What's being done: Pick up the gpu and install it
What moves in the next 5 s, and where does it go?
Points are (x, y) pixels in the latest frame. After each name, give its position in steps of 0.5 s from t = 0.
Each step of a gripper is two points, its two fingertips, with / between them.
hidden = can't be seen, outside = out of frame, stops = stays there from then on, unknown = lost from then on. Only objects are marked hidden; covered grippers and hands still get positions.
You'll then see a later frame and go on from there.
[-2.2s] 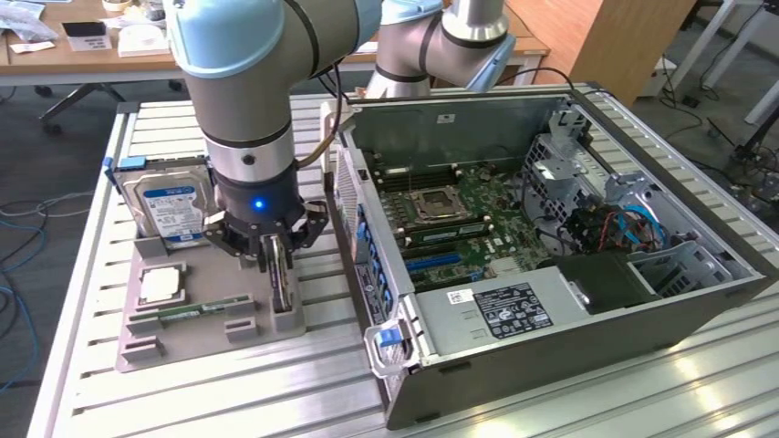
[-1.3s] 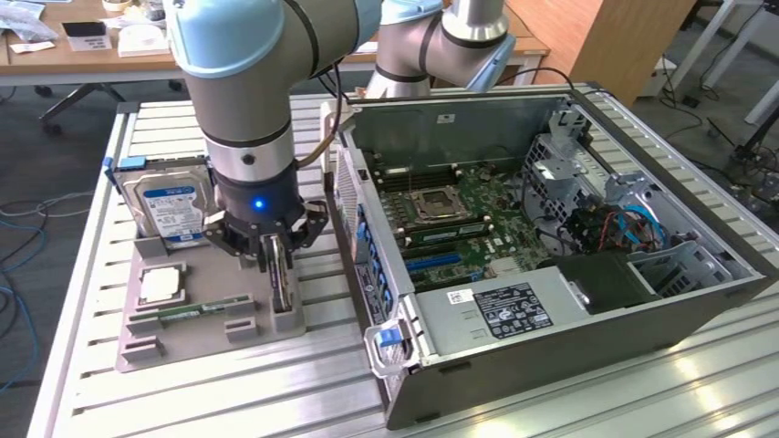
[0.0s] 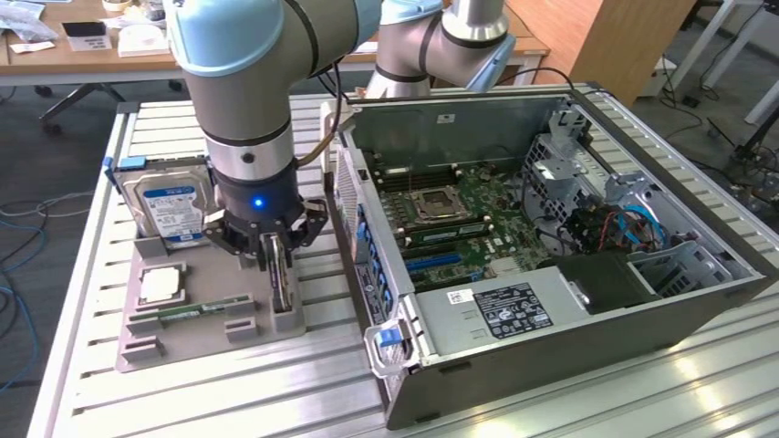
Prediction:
graphics card: (276, 264) (276, 264) (276, 264) (276, 264) (276, 263) (276, 261) (275, 257) (274, 251) (273, 243) (272, 236) (270, 228)
black two-finger gripper: (262, 269)/(291, 265) (265, 269)/(288, 266) (267, 269)/(286, 266) (267, 269)/(286, 266) (267, 268)/(286, 266) (266, 265)/(285, 262) (265, 260)/(285, 258) (263, 253)/(284, 251) (262, 246)/(283, 243) (261, 238)/(281, 236) (259, 230)/(280, 228)

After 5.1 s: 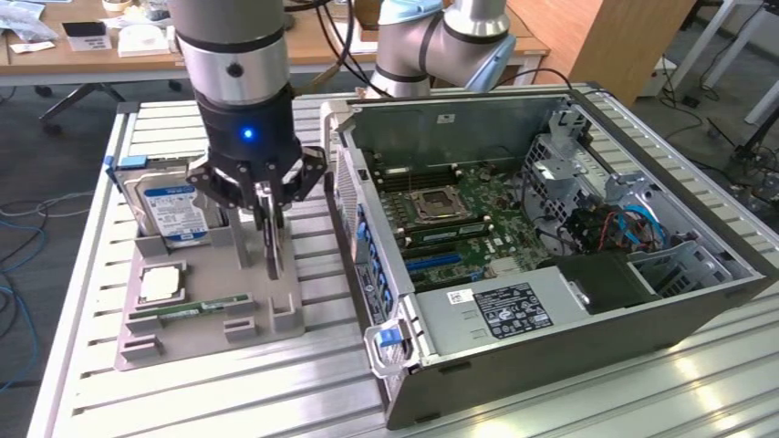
graphics card: (270, 226) (269, 218) (267, 209) (265, 200) (264, 190) (262, 180) (260, 169) (259, 160) (258, 154) (257, 148) (257, 144)
black two-finger gripper: (259, 229)/(280, 226) (258, 220)/(279, 218) (256, 211)/(278, 209) (254, 202)/(278, 200) (253, 193)/(276, 190) (251, 183)/(275, 181) (249, 172)/(273, 170) (247, 163)/(272, 161) (246, 158)/(272, 156) (245, 153)/(271, 150) (245, 148)/(270, 146)

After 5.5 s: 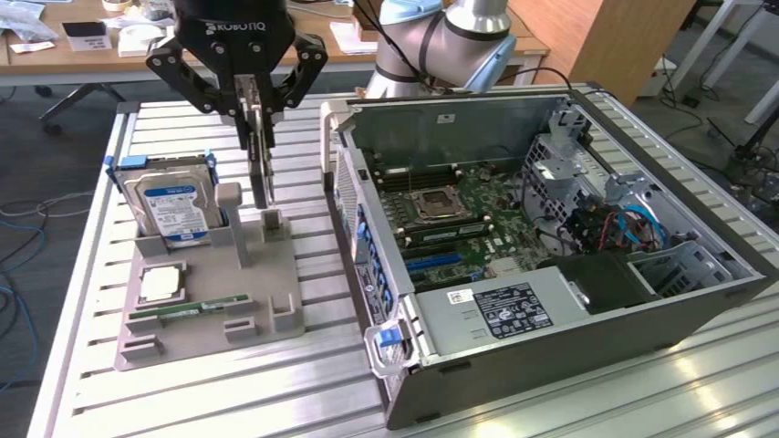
graphics card: (257, 144) (259, 143) (266, 142) (275, 141) (287, 140) (300, 138) (313, 137) (326, 136) (338, 135) (348, 133) (358, 132)
black two-finger gripper: (245, 148)/(270, 146) (248, 148)/(274, 145) (255, 147)/(280, 144) (263, 146)/(288, 144) (275, 144)/(300, 142) (288, 143)/(312, 141) (301, 142)/(325, 140) (313, 141)/(337, 138) (324, 140)/(348, 137) (335, 139)/(358, 137) (345, 138)/(368, 136)

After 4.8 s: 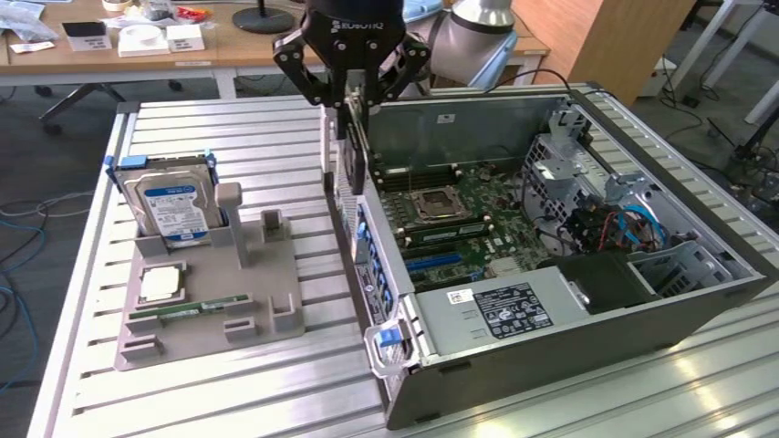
graphics card: (354, 133) (365, 132) (374, 131) (382, 131) (392, 130) (402, 130) (415, 129) (428, 128) (442, 126) (457, 124) (471, 122)
black two-finger gripper: (341, 139)/(364, 136) (351, 138)/(374, 135) (362, 136)/(383, 134) (370, 135)/(392, 133) (379, 135)/(401, 132) (389, 134)/(411, 131) (402, 133)/(424, 130) (416, 131)/(438, 129) (432, 130)/(452, 128) (448, 129)/(468, 127) (463, 128)/(483, 126)

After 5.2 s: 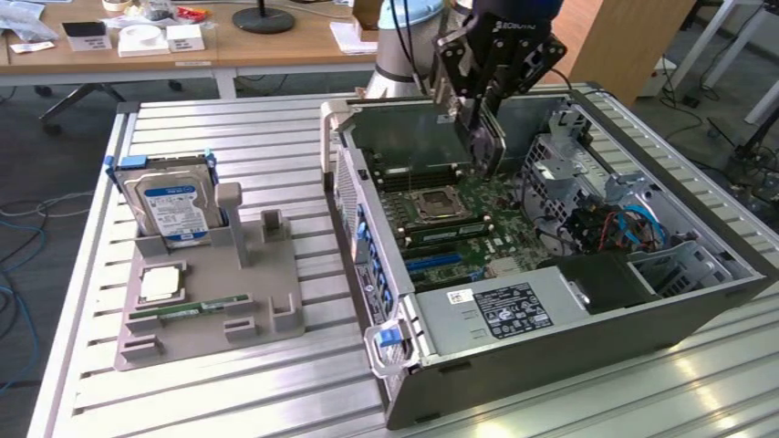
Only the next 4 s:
graphics card: (477, 122) (488, 121) (498, 120) (508, 118) (519, 117) (529, 116) (539, 114) (547, 112) (555, 111)
black two-finger gripper: (470, 128)/(489, 125) (481, 127)/(500, 124) (493, 126)/(512, 123) (504, 125)/(523, 122) (515, 124)/(533, 121) (526, 123)/(544, 120) (536, 122)/(553, 120) (545, 121)/(562, 119) (554, 120)/(571, 118)

